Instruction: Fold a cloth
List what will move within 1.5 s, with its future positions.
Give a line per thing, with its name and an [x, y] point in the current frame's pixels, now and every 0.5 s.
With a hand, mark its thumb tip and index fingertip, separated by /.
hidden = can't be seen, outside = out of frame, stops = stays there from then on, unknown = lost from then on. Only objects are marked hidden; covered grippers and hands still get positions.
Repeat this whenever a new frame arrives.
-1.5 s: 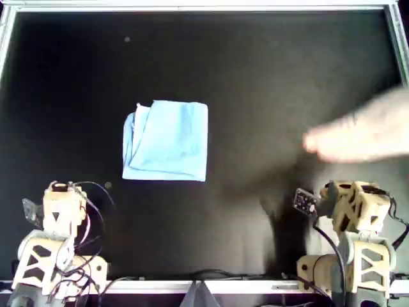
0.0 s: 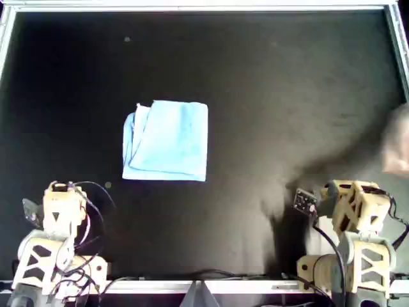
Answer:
human hand: [398, 173]/[385, 168] [395, 190]/[358, 182] outside outside

